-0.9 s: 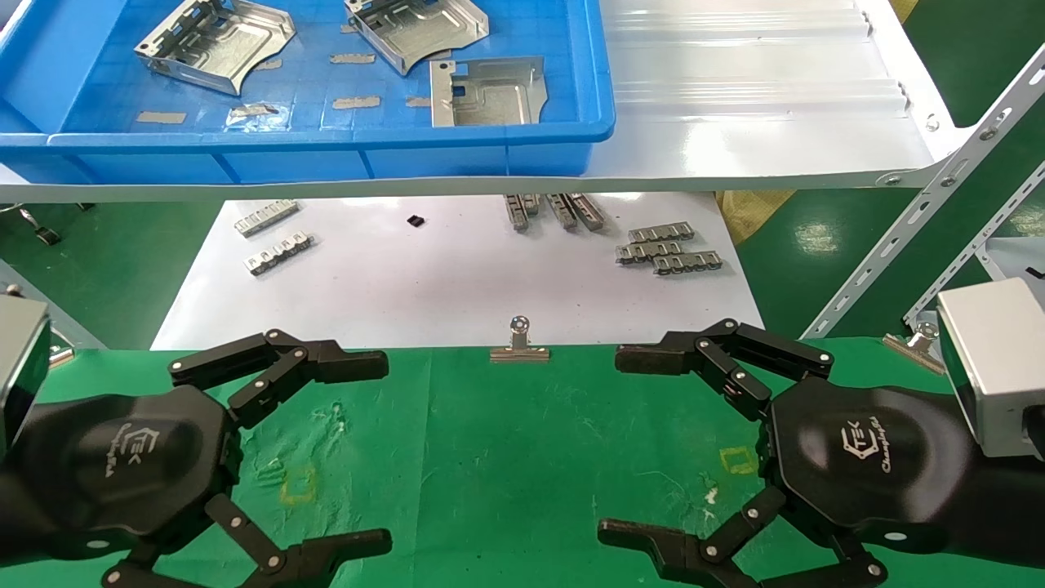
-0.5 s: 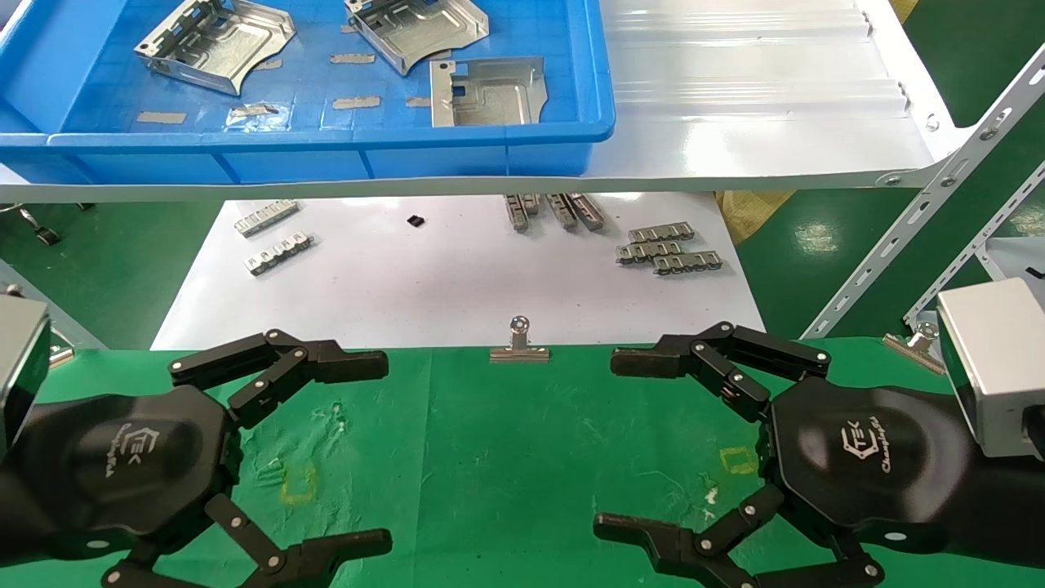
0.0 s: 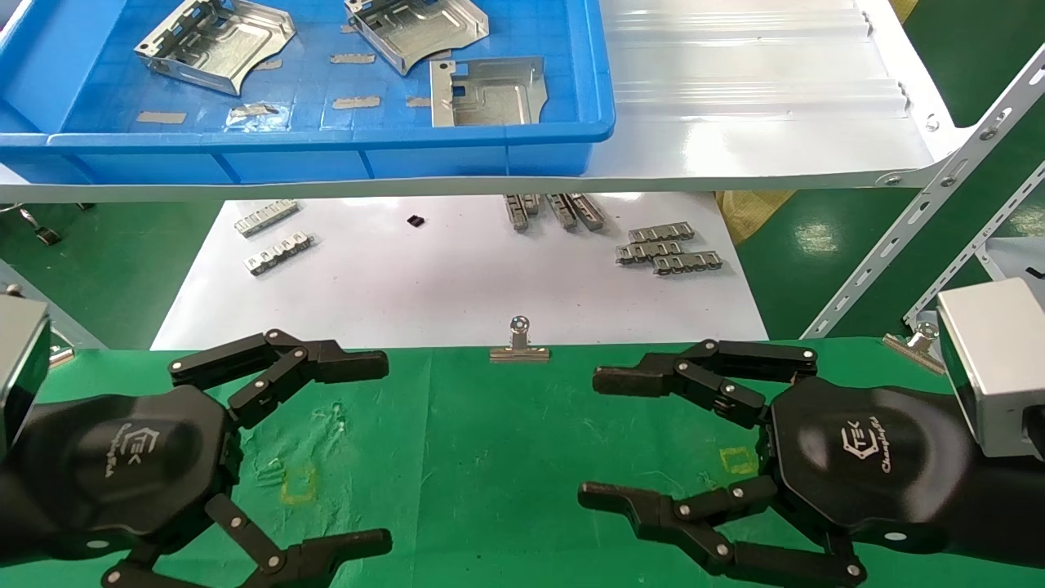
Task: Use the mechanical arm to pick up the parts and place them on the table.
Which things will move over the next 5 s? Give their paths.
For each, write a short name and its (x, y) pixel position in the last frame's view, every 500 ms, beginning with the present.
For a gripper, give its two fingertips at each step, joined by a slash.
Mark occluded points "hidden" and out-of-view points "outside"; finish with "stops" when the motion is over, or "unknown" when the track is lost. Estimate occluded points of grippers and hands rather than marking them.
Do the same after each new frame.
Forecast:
silver sheet-metal bracket: (415, 21) (415, 21) (415, 21) (415, 21) (415, 21) (415, 21) (415, 21) (415, 21) hidden hidden (424, 0)
robot's left gripper: (393, 538)/(390, 389) (393, 538)/(390, 389) (393, 538)/(390, 389) (411, 425)/(398, 294) (455, 55)/outside (453, 9)/outside (427, 9)/outside (407, 13)/outside (396, 5)/outside outside outside
robot's right gripper: (676, 485)/(675, 380) (663, 448)/(663, 407) (660, 432)/(660, 422) (660, 430)/(660, 423) (661, 440)/(661, 414) (669, 470)/(669, 390) (685, 499)/(682, 371) (693, 510)/(688, 364) stops

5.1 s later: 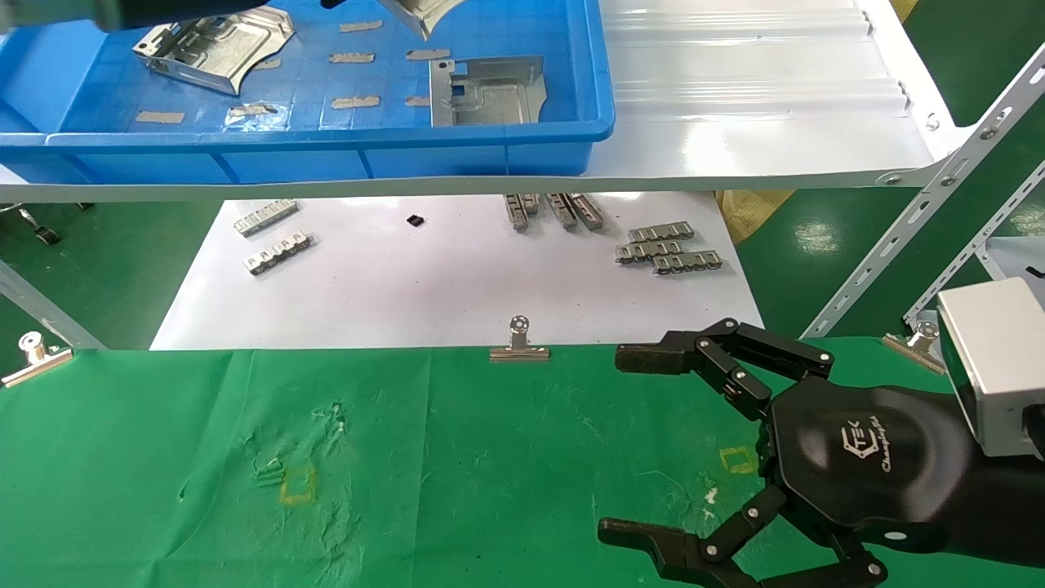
silver sheet-metal bracket: (424, 0) (416, 101) (334, 351) (293, 511) (292, 511) (297, 487) (300, 474) stops
robot's left gripper: outside (393, 61)/(388, 47) (329, 291)/(329, 276) (297, 474)/(299, 460) (295, 460)/(297, 448) (299, 438)/(300, 427) (302, 433)/(305, 412) (293, 439)/(288, 388) (300, 450)/(290, 374) (338, 451)/(326, 363) (366, 457)/(355, 358)

